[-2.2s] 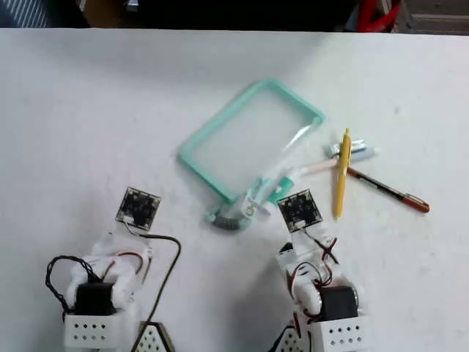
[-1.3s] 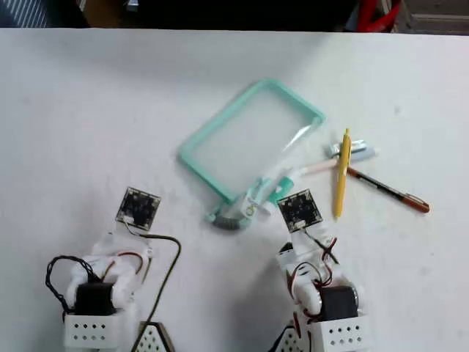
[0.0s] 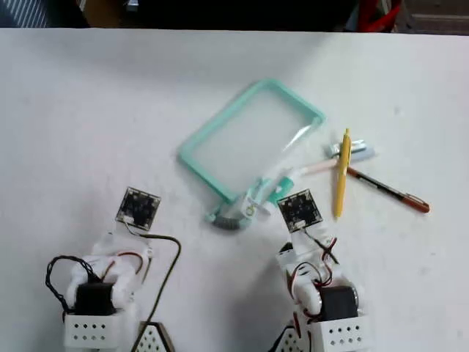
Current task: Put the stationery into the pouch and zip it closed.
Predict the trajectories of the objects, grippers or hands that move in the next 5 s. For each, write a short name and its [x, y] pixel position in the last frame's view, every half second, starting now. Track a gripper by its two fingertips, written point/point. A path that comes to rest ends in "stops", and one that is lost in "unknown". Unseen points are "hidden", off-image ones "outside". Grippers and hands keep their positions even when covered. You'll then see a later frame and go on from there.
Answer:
left gripper: [138, 218]/[149, 221] [138, 218]/[149, 221] [138, 218]/[149, 221] [138, 218]/[149, 221] [138, 218]/[149, 221] [135, 209]/[146, 212] [148, 188]/[159, 192] [171, 163]/[184, 168] [151, 163]/[163, 166] [147, 164]/[159, 167] [162, 169]/[178, 175]
right gripper: [289, 231]/[295, 230] [289, 231]/[295, 230] [289, 231]/[295, 230] [289, 231]/[295, 230] [289, 231]/[295, 230] [264, 211]/[270, 208] [266, 188]/[272, 186] [298, 172]/[303, 172] [282, 182]/[287, 181] [278, 191]/[290, 184] [276, 194]/[289, 186]

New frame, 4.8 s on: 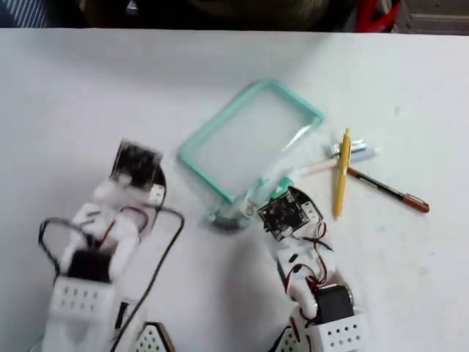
clear pouch with teal trim: [251, 142] [251, 142] [252, 142] [252, 142] [248, 142] [244, 143] [245, 145] [264, 157] [283, 169] [300, 166] [275, 163]
green and white glue stick: [278, 193] [278, 193] [278, 193] [278, 193] [278, 193] [278, 193] [278, 193] hidden hidden hidden [320, 216]
left gripper: [147, 160]/[159, 163] [186, 183]/[206, 193] [206, 192]/[222, 202] [222, 196]/[234, 206] [221, 178]/[232, 187] [219, 160]/[230, 167] [220, 147]/[230, 154] [231, 155]/[240, 162] [241, 164]/[250, 171] [249, 169]/[257, 176] [244, 165]/[253, 173]
right gripper: [276, 194]/[289, 186] [276, 194]/[289, 187] [275, 194]/[288, 187] [275, 194]/[288, 186] [278, 194]/[292, 185] [280, 194]/[296, 185] [281, 193]/[301, 181] [274, 185]/[312, 168] [267, 178]/[324, 155] [264, 173]/[333, 148] [249, 182]/[289, 156]

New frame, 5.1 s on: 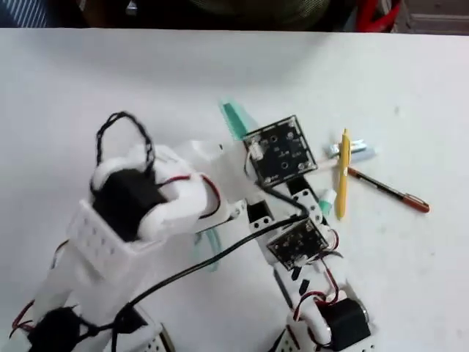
clear pouch with teal trim: [267, 163] [259, 169] [258, 178] [257, 187] [258, 190] [253, 185] [254, 182] [254, 176] [250, 173] [247, 170] [247, 170]
left gripper: [243, 164]/[252, 172] [239, 160]/[248, 169] [229, 155]/[237, 163] [219, 149]/[227, 157] [212, 144]/[220, 152] [208, 135]/[218, 144] [203, 127]/[214, 138] [192, 113]/[210, 134] [189, 121]/[248, 201] [130, 146]/[225, 285] [114, 198]/[210, 330]
right gripper: [245, 184]/[277, 158] [243, 184]/[266, 169] [239, 188]/[260, 171] [235, 192]/[254, 172] [235, 191]/[254, 171] [239, 188]/[258, 167] [238, 180]/[259, 165] [231, 166]/[254, 153] stops

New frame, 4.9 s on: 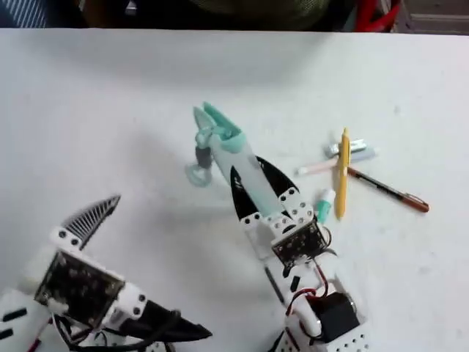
clear pouch with teal trim: [247, 170] [247, 170] [247, 170] [247, 170] [247, 170] [247, 171] [248, 170] [248, 170] [250, 169] [262, 163] [247, 164]
left gripper: [121, 194]/[213, 334] [84, 210]/[201, 311] [105, 210]/[149, 226] [144, 209]/[201, 245] [176, 195]/[225, 225] [192, 166]/[251, 193] [207, 149]/[278, 166] [218, 146]/[284, 151] [229, 141]/[266, 144] [251, 134]/[270, 137] [235, 142]/[253, 145]
right gripper: [232, 166]/[255, 155] [232, 166]/[255, 155] [232, 166]/[255, 155] [232, 166]/[255, 155] [232, 166]/[255, 155] [232, 166]/[255, 155] [232, 166]/[255, 155] [232, 166]/[255, 155] [232, 166]/[256, 156] [235, 169]/[275, 144] [232, 162]/[272, 134]

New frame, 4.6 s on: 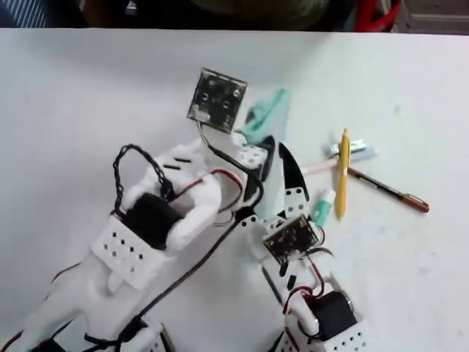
clear pouch with teal trim: [265, 162] [243, 165] [221, 168] [199, 171] [201, 173] [204, 176] [207, 177] [207, 173] stops
left gripper: [256, 133]/[272, 136] [230, 144]/[248, 148] [205, 156]/[224, 160] [180, 168]/[199, 172] [184, 170]/[203, 174] [188, 172]/[207, 175] [191, 173]/[210, 176] [189, 172]/[208, 178] [187, 173]/[213, 188] [190, 176]/[221, 201] [192, 177]/[215, 194]
right gripper: [236, 169]/[280, 142] [232, 160]/[270, 132] [227, 151]/[259, 123] [223, 142]/[249, 114] [210, 146]/[233, 122] [198, 150]/[218, 130] [188, 153]/[206, 137] [191, 154]/[208, 139] [194, 153]/[207, 140] [192, 155]/[204, 144] [190, 155]/[200, 147]

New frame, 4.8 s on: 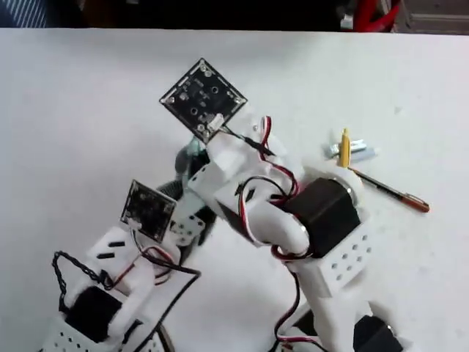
clear pouch with teal trim: [205, 172] [204, 173] [203, 173] [203, 172] [204, 170] [204, 167] [202, 165] [202, 162] [203, 160] [203, 160] [210, 163]
left gripper: [193, 177]/[217, 196] [192, 176]/[213, 191] [191, 176]/[210, 186] [190, 176]/[208, 184] [189, 176]/[210, 186] [187, 176]/[211, 187] [183, 172]/[205, 177] [182, 172]/[203, 174] [183, 174]/[203, 176] [183, 175]/[203, 177] [185, 177]/[213, 184]
right gripper: [191, 156]/[202, 147] [188, 154]/[198, 146] [185, 152]/[193, 145] [183, 149]/[191, 143] [185, 146]/[193, 140] [188, 140]/[196, 134] [194, 122]/[202, 117] [208, 98]/[215, 93] [225, 83]/[233, 77] [270, 87]/[280, 81] [340, 130]/[351, 126]

